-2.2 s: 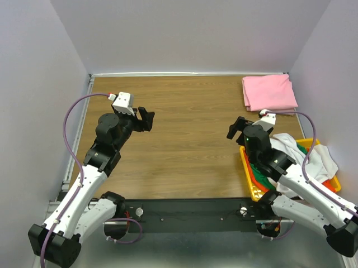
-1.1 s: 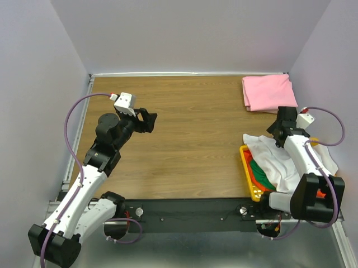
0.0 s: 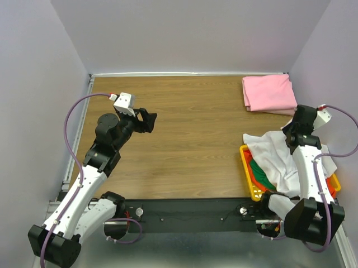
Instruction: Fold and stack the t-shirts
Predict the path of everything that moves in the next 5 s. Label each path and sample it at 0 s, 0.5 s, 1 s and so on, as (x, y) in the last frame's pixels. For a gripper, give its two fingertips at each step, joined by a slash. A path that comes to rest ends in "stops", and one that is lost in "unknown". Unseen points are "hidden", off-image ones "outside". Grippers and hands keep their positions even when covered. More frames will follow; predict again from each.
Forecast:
white t-shirt: (290, 159) (261, 135) (232, 112) (191, 112) (179, 128) (180, 127) (180, 127) (158, 136) (163, 150) (166, 158) (167, 157)
robot's right gripper: (291, 130)/(291, 130) (267, 95)/(267, 95) (221, 52)/(221, 52) (187, 57)/(187, 57) (187, 102)/(205, 101) (204, 137)/(221, 138) (204, 137)/(204, 137) (167, 125)/(167, 125) (195, 142)/(210, 143) (191, 131)/(204, 131) (192, 126)/(200, 126)

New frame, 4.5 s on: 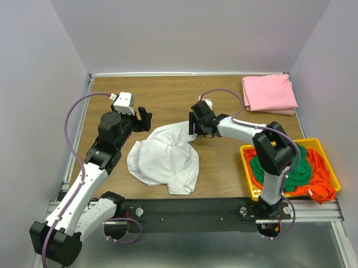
white t-shirt: (166, 158) (167, 157) (181, 145) (207, 126) (214, 122) (215, 122) (215, 122) (210, 120) (203, 117) (193, 114) (182, 114)
robot's left gripper: (135, 111)/(151, 113) (135, 111)/(151, 113) (135, 111)/(151, 113) (136, 111)/(151, 114) (170, 127)/(182, 130) (189, 131)/(199, 134) (190, 130)/(200, 133) (186, 132)/(196, 134) (189, 134)/(189, 134) (140, 71)/(140, 71) (105, 71)/(105, 71)
robot's right gripper: (191, 131)/(204, 131) (192, 126)/(200, 126) (202, 116)/(202, 116) (240, 106)/(240, 106) (240, 125)/(240, 125) (241, 129)/(241, 129) (241, 131)/(241, 131) (242, 133)/(242, 133) (242, 132)/(242, 132) (252, 88)/(252, 88) (276, 83)/(276, 83)

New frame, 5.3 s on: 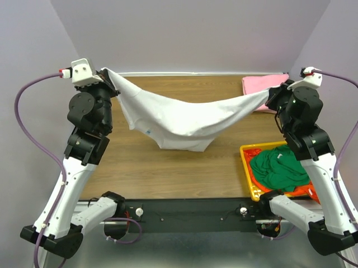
white t-shirt: (180, 116) (167, 98) (164, 96) (176, 126) (189, 129) (195, 131) (195, 131) (195, 130) (195, 129) (190, 118) (181, 116)
robot's left gripper: (104, 69)/(104, 69) (115, 41)/(115, 41) (67, 24)/(67, 24) (139, 34)/(151, 35) (159, 88)/(174, 90) (186, 152)/(198, 156) (189, 178)/(200, 182) (187, 184)/(198, 187) (197, 181)/(197, 181) (168, 128)/(168, 128) (129, 111)/(129, 111)
robot's right gripper: (272, 88)/(272, 88) (263, 95)/(263, 95) (270, 95)/(270, 95) (246, 112)/(246, 112) (244, 121)/(244, 121) (243, 125)/(243, 125) (243, 127)/(243, 127) stops

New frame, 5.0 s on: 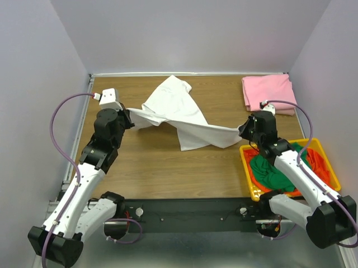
white t-shirt: (180, 116) (171, 117) (169, 130) (169, 133) (169, 133) (169, 133) (169, 132) (167, 125) (162, 100) (138, 99) (142, 107)
robot's left gripper: (127, 110)/(127, 110) (112, 110)/(112, 110) (109, 113)/(109, 113) (114, 113)/(114, 113) (115, 114)/(115, 114) (115, 113)/(115, 113) (116, 114)/(116, 114) (124, 111)/(124, 111) (110, 60)/(110, 60) (52, 48)/(52, 48) (104, 42)/(104, 42)
robot's right gripper: (240, 127)/(240, 127) (221, 148)/(221, 148) (219, 162)/(231, 165) (211, 170)/(220, 172) (190, 183)/(199, 183) (186, 187)/(196, 186) (191, 188)/(193, 188) (198, 167)/(198, 167) (212, 95)/(212, 95) (245, 66)/(245, 66) (226, 71)/(226, 71)

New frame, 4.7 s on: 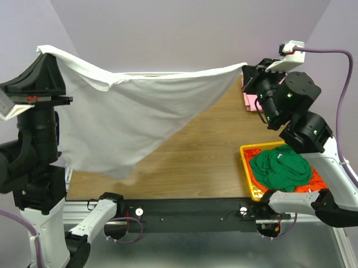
white t-shirt: (128, 109) (151, 105) (162, 102) (155, 123) (184, 137) (197, 139) (199, 138) (199, 138) (194, 137) (188, 137) (183, 137)
robot's left gripper: (51, 45)/(51, 45) (115, 53)/(115, 53) (82, 71)/(82, 71) (71, 61)/(71, 61) (142, 59)/(149, 59) (145, 82)/(158, 82) (176, 115)/(187, 116) (172, 124)/(183, 125) (165, 127)/(177, 127) (158, 127)/(170, 126) (146, 110)/(160, 109)
robot's right gripper: (244, 65)/(244, 65) (226, 72)/(226, 72) (247, 72)/(247, 72) (251, 68)/(251, 68) (236, 83)/(237, 84) (221, 96)/(237, 97) (223, 116)/(240, 119) (224, 120)/(241, 123) (223, 124)/(239, 128) (204, 133)/(219, 134) (187, 131)/(202, 130)

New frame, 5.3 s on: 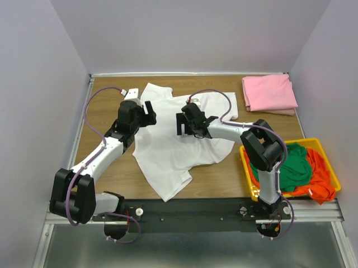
white t-shirt: (179, 136) (179, 137) (178, 136) (176, 130) (171, 128) (171, 127) (171, 127) (172, 126) (173, 127) (173, 127) (176, 122)
robot's left gripper: (140, 115)/(155, 114) (146, 134)/(159, 132) (152, 142)/(166, 140) (149, 134)/(163, 132) (142, 130)/(156, 127) (142, 128)/(156, 126) (143, 127)/(156, 125) (140, 124)/(154, 122) (142, 124)/(155, 122) (152, 129)/(166, 128) (154, 123)/(167, 121)
robot's right gripper: (178, 131)/(194, 130) (184, 130)/(200, 129) (195, 136)/(212, 136) (200, 139)/(217, 139) (203, 139)/(221, 140) (220, 139)/(236, 142) (224, 142)/(228, 143) (230, 138)/(235, 139) (225, 140)/(232, 141) (212, 137)/(218, 137) (205, 126)/(211, 127)

